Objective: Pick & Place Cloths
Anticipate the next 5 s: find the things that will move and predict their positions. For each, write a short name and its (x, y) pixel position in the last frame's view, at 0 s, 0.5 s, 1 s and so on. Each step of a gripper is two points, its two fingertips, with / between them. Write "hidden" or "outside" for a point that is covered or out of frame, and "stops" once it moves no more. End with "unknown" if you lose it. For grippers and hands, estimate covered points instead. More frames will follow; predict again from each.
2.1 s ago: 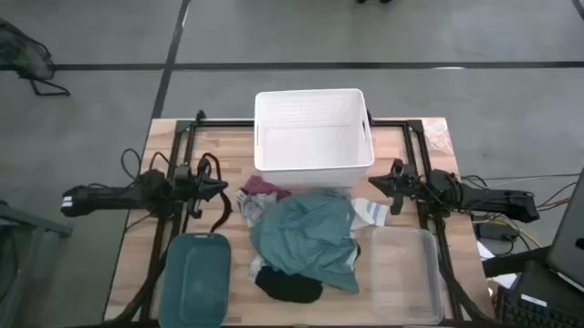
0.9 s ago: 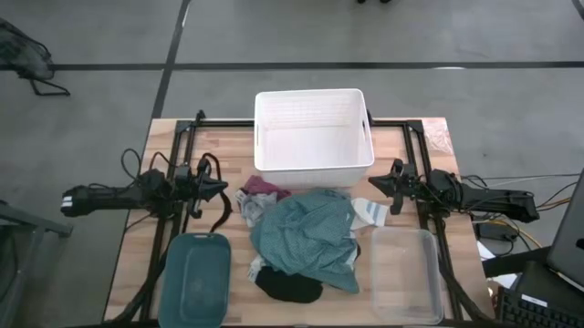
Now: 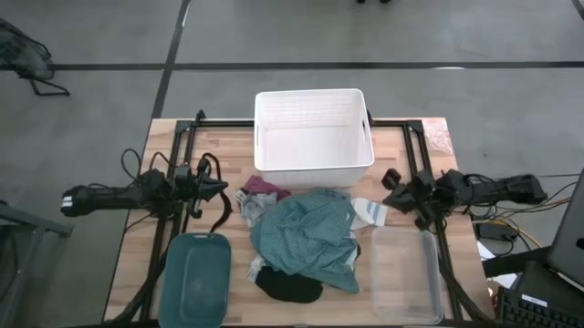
teal shirt: (307, 238) (307, 238) (307, 238) (307, 237) (307, 233) (307, 228) (311, 201) (320, 133) (332, 98) (326, 108) (316, 132)
robot's right gripper: (382, 202)/(381, 202) (345, 230)/(344, 227) (316, 243)/(314, 225) (311, 251)/(308, 233) (308, 244)/(307, 243) (315, 218)/(315, 217) (325, 145)/(326, 144) (353, 45)/(354, 43) outside (314, 75)/(315, 73) (314, 132)/(314, 130)

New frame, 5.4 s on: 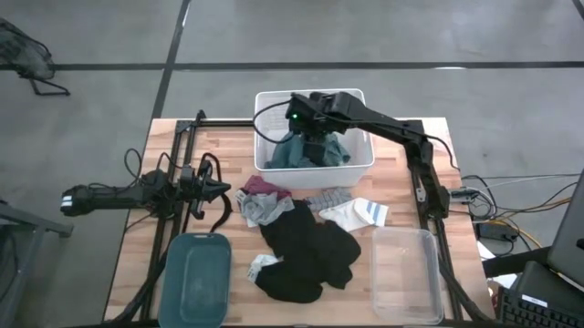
robot's right gripper: (309, 133)/(310, 127) (314, 131)/(319, 114) (309, 193)/(304, 175) (325, 251)/(315, 232) (332, 271)/(323, 256) (337, 285)/(329, 274) (344, 266)/(339, 255) (347, 235)/(346, 223) (349, 228)/(349, 220) (341, 221)/(341, 210) (333, 223)/(334, 209)

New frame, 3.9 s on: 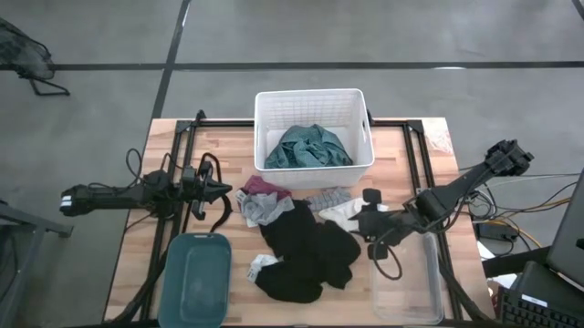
white sock with blue stripes: (357, 214) (357, 214) (357, 214) (357, 214) (356, 214) (354, 214) (341, 210) (341, 214) (373, 243) (392, 262) (392, 269)
robot's right gripper: (350, 231)/(349, 222) (342, 220)/(343, 210) (333, 227)/(333, 212) (334, 219)/(335, 207) (335, 218)/(336, 208) (335, 215)/(335, 215) (335, 209)/(335, 209) (342, 206)/(342, 206) (368, 225)/(368, 225) (423, 252)/(423, 252) (406, 271)/(406, 271)

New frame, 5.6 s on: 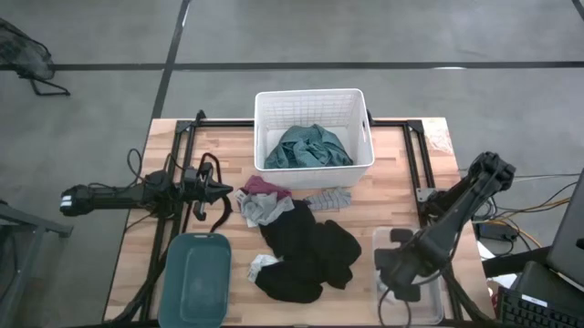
robot's right gripper: (396, 271)/(396, 271) (388, 277)/(387, 271) (379, 279)/(376, 264) (358, 258)/(357, 244) (343, 245)/(342, 234) (333, 227)/(333, 215) (325, 218)/(326, 207) (324, 212)/(326, 202) (322, 204)/(327, 195) (323, 203)/(326, 198) (324, 205)/(324, 205)

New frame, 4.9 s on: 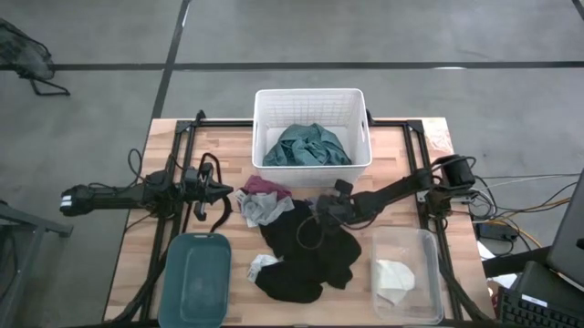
gray ribbed sock: (326, 200) (322, 210) (335, 220) (370, 253) (378, 264) (385, 275) (389, 283) stops
robot's right gripper: (324, 205)/(324, 205) (323, 210)/(323, 210) (342, 218)/(342, 218) (382, 249)/(382, 249) (402, 272)/(402, 271) (398, 278)/(398, 278) (395, 277)/(392, 270) (376, 257)/(374, 244) (368, 243)/(367, 237) (350, 224)/(350, 224) (364, 207)/(364, 207)

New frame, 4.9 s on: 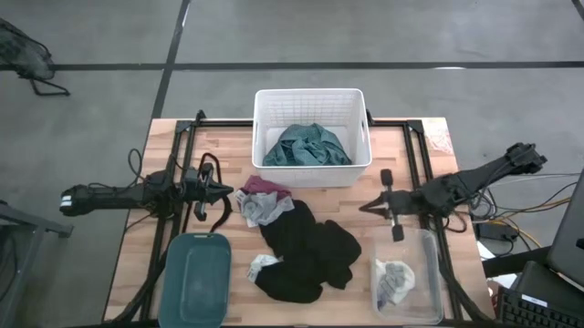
robot's left gripper: (232, 190)/(232, 190) (232, 190)/(232, 190) (232, 190)/(232, 190) (232, 190)/(232, 190) (232, 190)/(232, 190) (232, 190)/(232, 190) (232, 190)/(232, 190) (223, 179)/(223, 179) (236, 184)/(236, 184) (258, 213)/(258, 213) (273, 231)/(273, 232)
robot's right gripper: (359, 209)/(359, 209) (374, 208)/(374, 208) (376, 201)/(376, 201) (374, 201)/(374, 201) (372, 187)/(372, 187) stops

